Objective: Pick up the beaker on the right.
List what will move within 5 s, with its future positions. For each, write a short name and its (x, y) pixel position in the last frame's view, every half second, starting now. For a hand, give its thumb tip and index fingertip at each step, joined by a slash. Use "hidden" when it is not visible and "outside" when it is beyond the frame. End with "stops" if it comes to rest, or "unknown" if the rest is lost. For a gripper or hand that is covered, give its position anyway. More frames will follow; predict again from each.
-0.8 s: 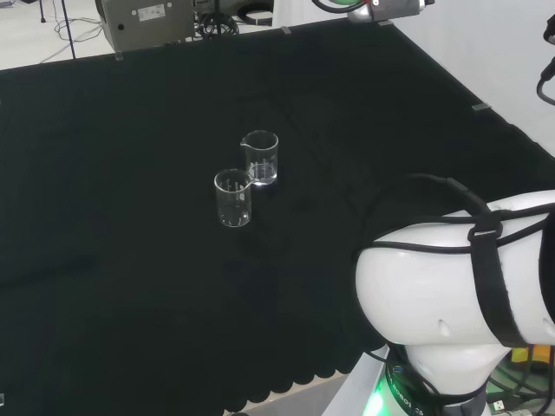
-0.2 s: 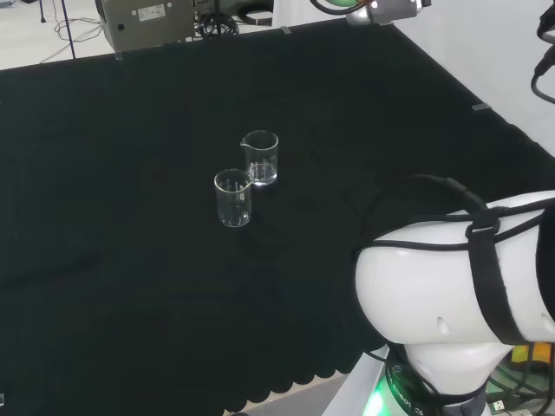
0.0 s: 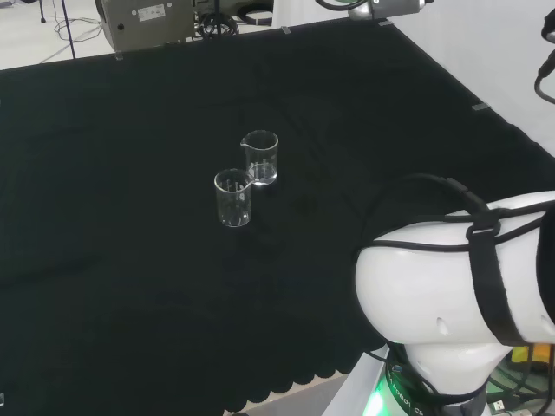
white and black robot hand: outside outside outside (290, 49)/(307, 14) (285, 78)/(297, 40) (270, 101)/(277, 60) (276, 122)/(280, 84) (282, 138)/(284, 101) (278, 148)/(278, 110) (272, 156)/(271, 114) (263, 161)/(261, 119)

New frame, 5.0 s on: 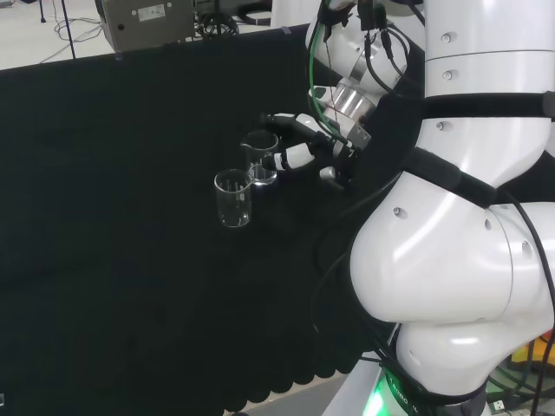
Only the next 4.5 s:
glass beaker with clear liquid: (261, 158) (261, 158) (261, 158) (261, 158) (261, 158) (258, 160) (257, 160) (257, 160) (262, 155) (275, 138)
white and black robot hand: (263, 161)/(261, 119) (260, 162)/(258, 120) (256, 163)/(255, 121) (253, 164)/(251, 121) (249, 164)/(246, 128) (244, 167)/(239, 133) (243, 166)/(238, 138) (244, 166)/(239, 144) (246, 162)/(247, 140) (259, 147)/(258, 123)

